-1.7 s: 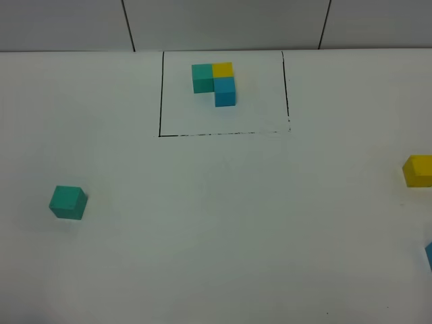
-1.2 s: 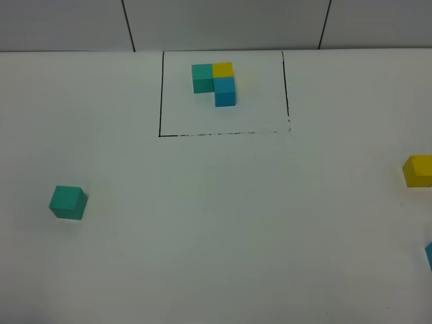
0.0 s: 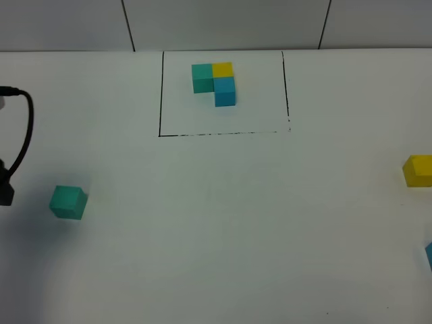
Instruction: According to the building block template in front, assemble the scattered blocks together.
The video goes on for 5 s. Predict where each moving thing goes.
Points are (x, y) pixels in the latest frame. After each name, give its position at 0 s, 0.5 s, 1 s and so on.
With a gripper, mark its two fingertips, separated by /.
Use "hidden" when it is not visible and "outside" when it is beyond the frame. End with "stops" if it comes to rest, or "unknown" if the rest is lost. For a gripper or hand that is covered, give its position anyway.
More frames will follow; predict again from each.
green cube: (68, 202) (68, 202) (68, 202) (68, 202) (89, 183) (144, 151) (196, 149) (220, 147) (225, 146) stops
left gripper: (7, 204)/(0, 181) (43, 206)/(35, 181) (78, 208)/(70, 180) (77, 213)/(72, 187) (96, 201)/(90, 172) (145, 176)/(141, 142) (191, 172)/(194, 139) (215, 169)/(219, 137) (219, 168)/(224, 136) (217, 164)/(225, 134) (217, 154)/(225, 128)

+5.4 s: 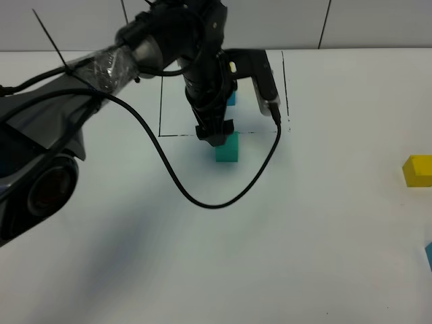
left gripper: (217, 144)/(225, 123) (150, 101)/(154, 71) (50, 118)/(45, 82) outside outside outside outside outside outside outside outside

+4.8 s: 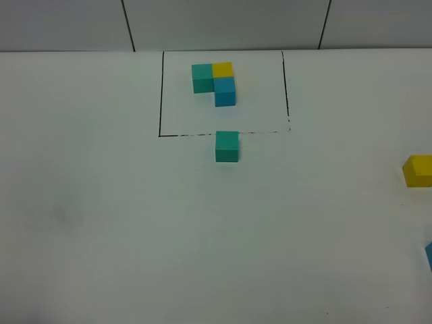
yellow cube: (420, 171) (420, 171) (420, 171) (420, 171) (420, 171) (420, 171) (420, 171) (411, 161) (354, 149) (271, 140) (263, 142)
right gripper: outside outside outside outside (402, 180)/(431, 170) (393, 175)/(431, 167) (397, 178)/(431, 166) (398, 170)/(422, 155) (352, 161)/(361, 142) (280, 156)/(273, 131) (272, 159)/(265, 133)

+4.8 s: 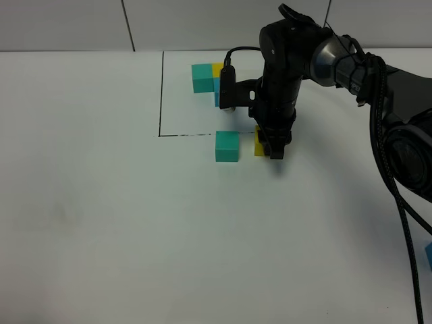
yellow cube: (266, 140) (258, 147) (255, 148) (253, 147) (251, 147) stops
right gripper: (275, 157)/(268, 132) (266, 163)/(260, 137) (263, 164)/(257, 138) (260, 165)/(255, 138) (257, 165)/(253, 138) (256, 166)/(251, 138) (257, 167)/(250, 138) (261, 164)/(254, 135) (276, 152)/(272, 123) (333, 178)/(380, 155) (415, 231)/(431, 226)

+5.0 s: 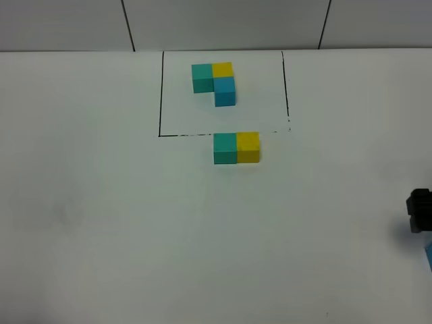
blue cube: (431, 257) (431, 257) (428, 252) (421, 242) (350, 215) (278, 195) (249, 186) (250, 181) (248, 174) (247, 171) (247, 168)
right gripper: (415, 231)/(431, 226) (420, 250)/(431, 245) (417, 256)/(431, 252) (408, 250)/(431, 245) (337, 226)/(369, 226) (263, 206)/(294, 205) (234, 197)/(264, 195) (235, 194)/(265, 192) (232, 188)/(263, 186) (232, 185)/(263, 183) (232, 182)/(263, 180)

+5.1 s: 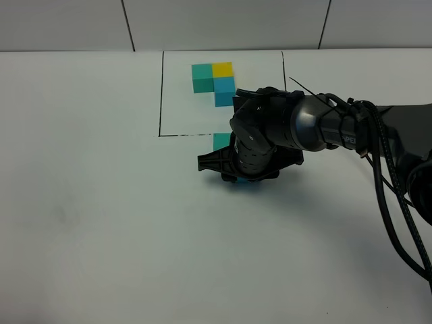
right gripper: (232, 181)/(263, 179) (232, 181)/(263, 179) (233, 180)/(263, 178) (232, 180)/(263, 178) (218, 180)/(286, 174) (244, 157)/(317, 147) (314, 139)/(371, 134) (384, 121)/(426, 120) (424, 156)/(431, 155) outside outside

